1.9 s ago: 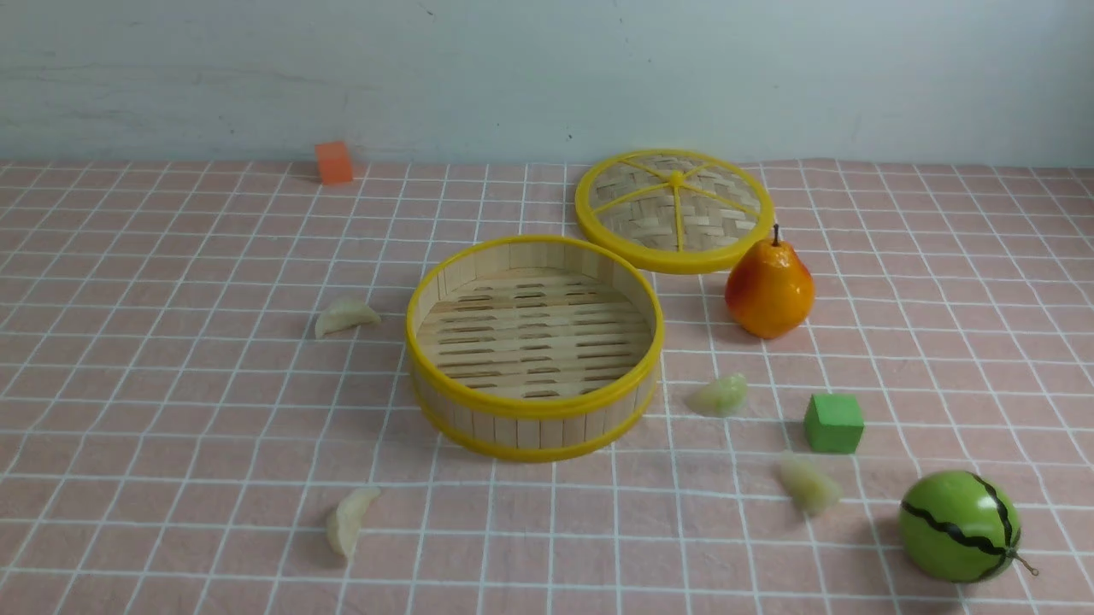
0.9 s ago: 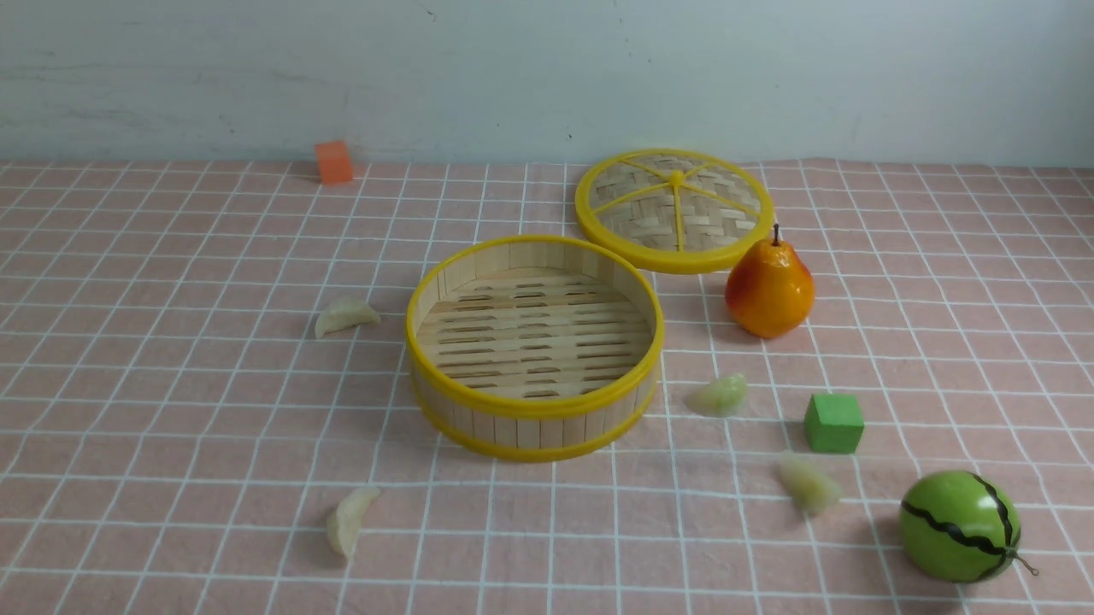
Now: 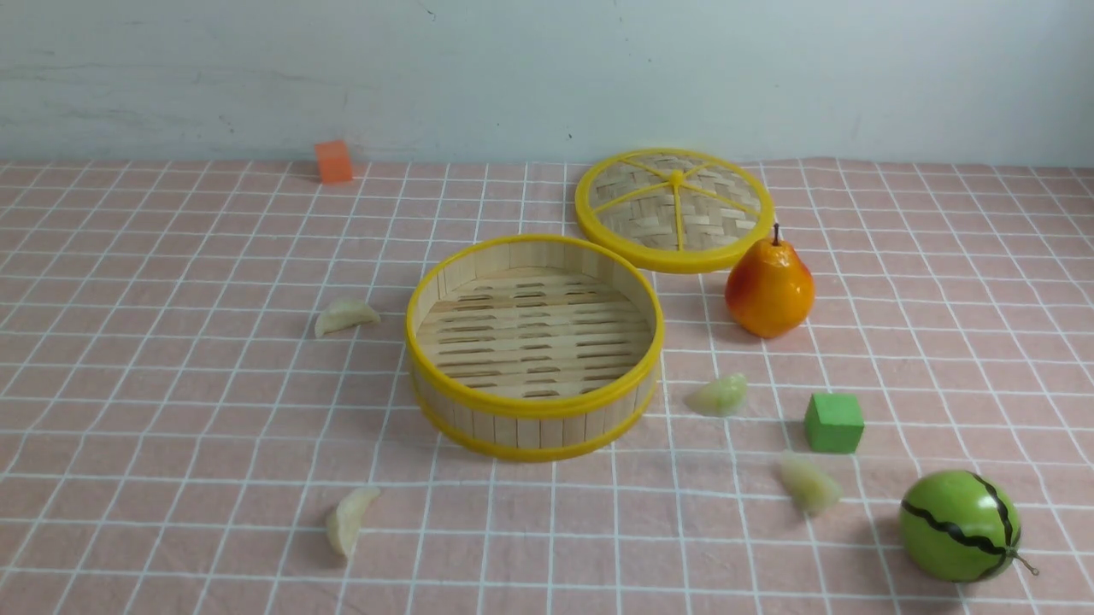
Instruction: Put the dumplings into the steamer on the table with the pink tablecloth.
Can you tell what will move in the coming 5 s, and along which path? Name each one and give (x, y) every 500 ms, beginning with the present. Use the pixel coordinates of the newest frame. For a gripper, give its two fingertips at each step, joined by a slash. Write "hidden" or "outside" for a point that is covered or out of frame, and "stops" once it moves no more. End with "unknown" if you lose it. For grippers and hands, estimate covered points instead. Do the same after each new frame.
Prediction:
white dumpling: (345, 318) (345, 318) (345, 318) (345, 318) (345, 318) (335, 321) (325, 342) (316, 342) (462, 231) (485, 283) (494, 304)
robot's left gripper: outside outside (231, 364)/(231, 364) (302, 248)/(334, 247) (328, 308)/(378, 309) (330, 309)/(369, 306) (325, 294)/(357, 291) (317, 338)/(338, 339) (454, 214)/(478, 213) (479, 281)/(523, 286) (363, 242)/(424, 251)
robot's right gripper: outside outside (950, 578)/(952, 577) (865, 612)/(866, 611) (859, 601)/(861, 600) (857, 598)/(860, 596) (856, 598)/(860, 595) (854, 597)/(860, 593) (846, 607)/(853, 602) (836, 612)/(845, 607) outside/(845, 612)

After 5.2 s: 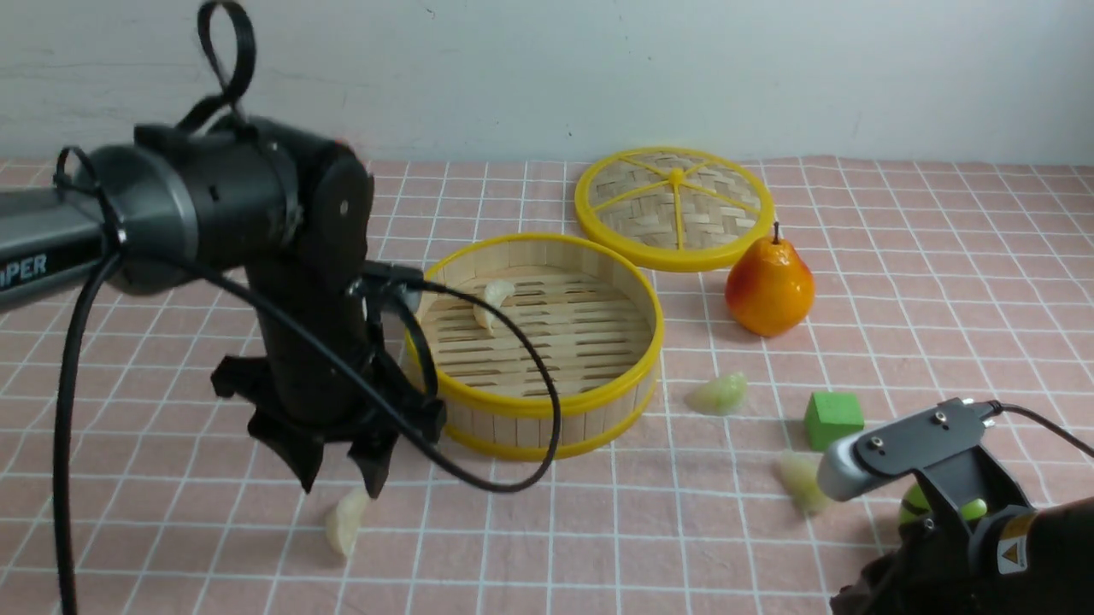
white dumpling: (350, 519) (347, 514) (438, 405) (498, 347) (496, 362) stops
pale green dumpling: (718, 395) (718, 395) (718, 395) (718, 395) (718, 395) (718, 395) (720, 394) (724, 392) (711, 335) (685, 263) (646, 282)
robot's left gripper: (328, 463)/(387, 475) (349, 504)/(377, 508) (454, 314)/(477, 313) (486, 340)/(511, 345) (398, 112)/(419, 113) (107, 392)/(107, 392) (127, 543)/(127, 543) (137, 524)/(137, 524) stops
robot's right gripper: outside/(845, 613) outside/(844, 610) (830, 613)/(843, 608) outside (773, 485)/(805, 471) (726, 366)/(783, 378) (704, 389)/(739, 394) (734, 394)/(743, 392) (702, 401)/(732, 394) (607, 237)/(636, 229) (553, 323)/(585, 307)

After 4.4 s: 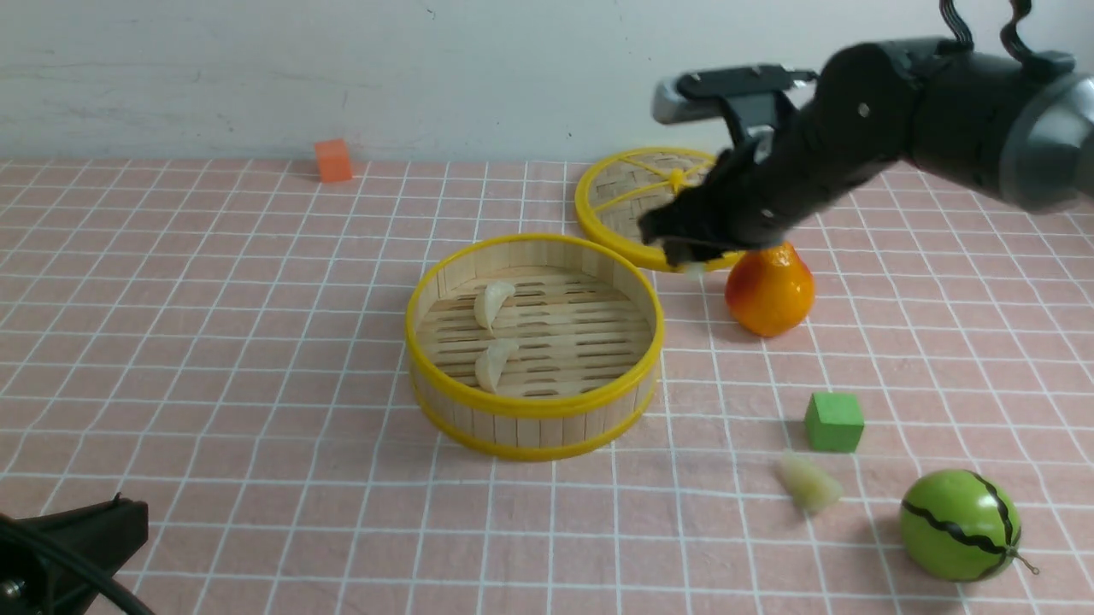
pale green dumpling: (692, 260) (654, 278) (615, 297) (576, 316) hidden hidden hidden hidden (576, 316) stops
pale green dumpling: (809, 483) (810, 484) (811, 485) (812, 485) (716, 432) (620, 378) (580, 358) stops
robot's right gripper: (661, 256)/(690, 249) (554, 319)/(579, 306) (599, 169)/(662, 136) (776, 467)/(827, 435) (772, 463)/(797, 453) (564, 257)/(587, 247) (528, 348)/(571, 325) outside (1059, 356)/(1059, 356) outside outside

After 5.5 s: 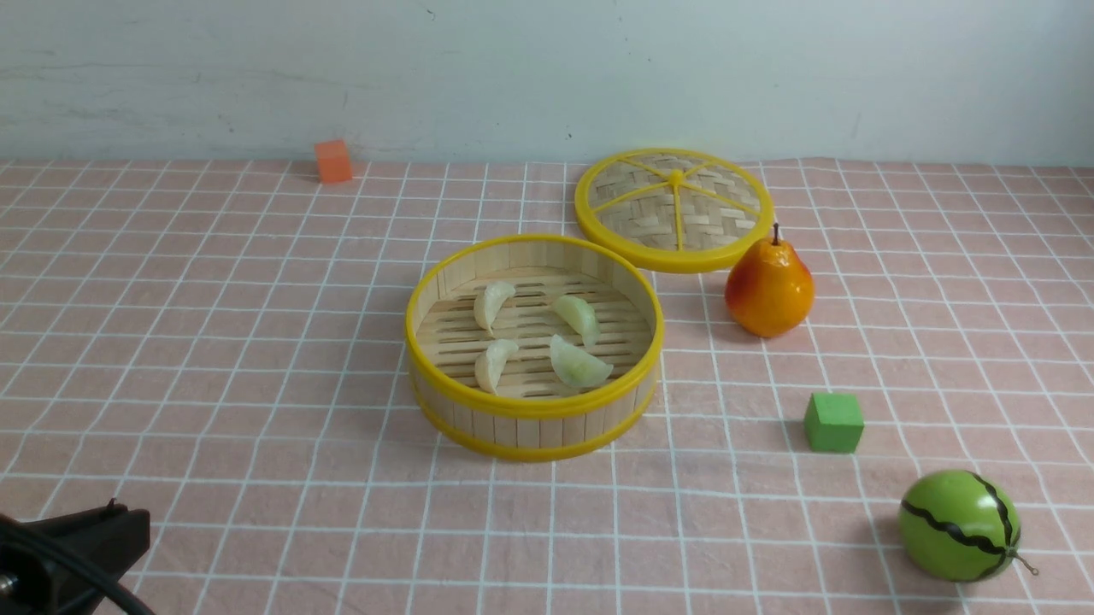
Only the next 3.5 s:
robot's left gripper: (129, 524)/(143, 528) (129, 524)/(144, 528) (108, 552)/(126, 557) outside/(5, 567) outside stops

